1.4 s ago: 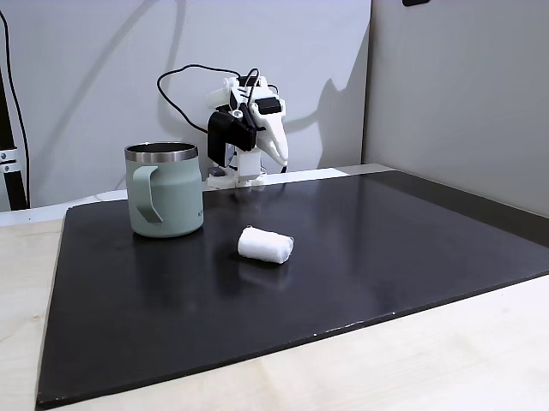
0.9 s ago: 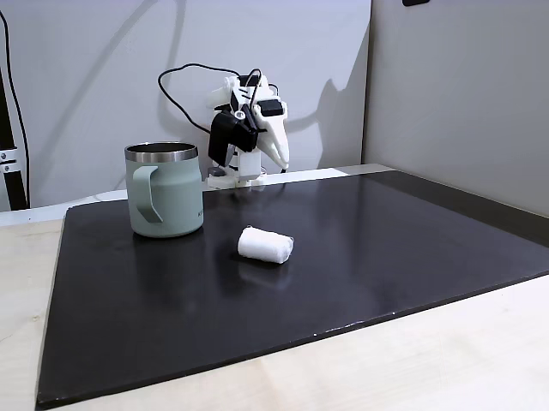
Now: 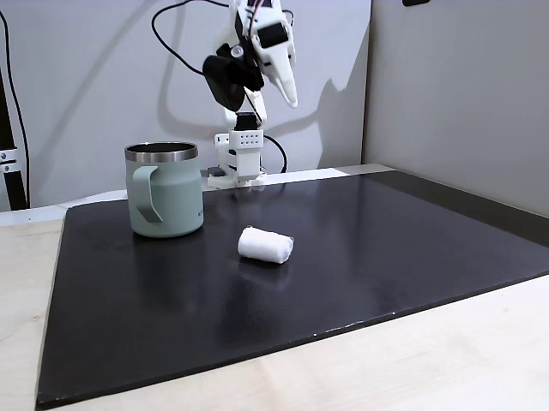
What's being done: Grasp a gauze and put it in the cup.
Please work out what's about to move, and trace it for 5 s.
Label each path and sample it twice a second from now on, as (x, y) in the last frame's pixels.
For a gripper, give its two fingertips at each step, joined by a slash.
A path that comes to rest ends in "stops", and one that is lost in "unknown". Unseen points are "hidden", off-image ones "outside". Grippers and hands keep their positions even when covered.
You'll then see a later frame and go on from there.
white gauze roll: (265, 245) (265, 245) (265, 245) (265, 245) (265, 245) (265, 245) (263, 244) (270, 224) (283, 193) (255, 148) (200, 94)
white robot gripper: (294, 103)/(293, 106) (259, 123)/(271, 125) (229, 152)/(265, 166) (248, 199)/(280, 207) (253, 233)/(283, 231) (257, 254)/(283, 245) (259, 254)/(274, 243) (268, 235)/(279, 223) (283, 202)/(291, 191) (253, 155)/(264, 146) (193, 97)/(210, 93)

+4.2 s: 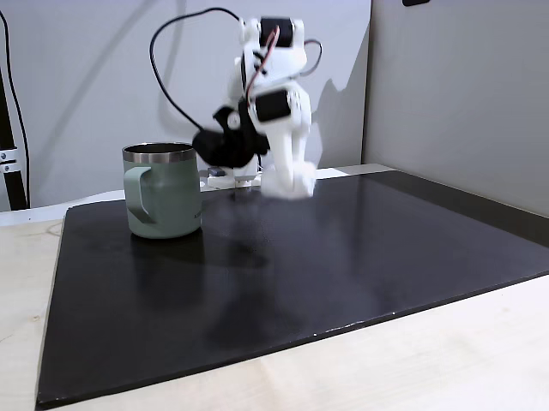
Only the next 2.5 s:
white gauze roll: (288, 181) (233, 127) (177, 72) (132, 91) (138, 114) (152, 125)
white robot gripper: (288, 189)/(296, 178) (229, 132)/(243, 125) (170, 74)/(189, 72) (123, 97)/(143, 94) (129, 122)/(148, 115) (146, 134)/(161, 125)

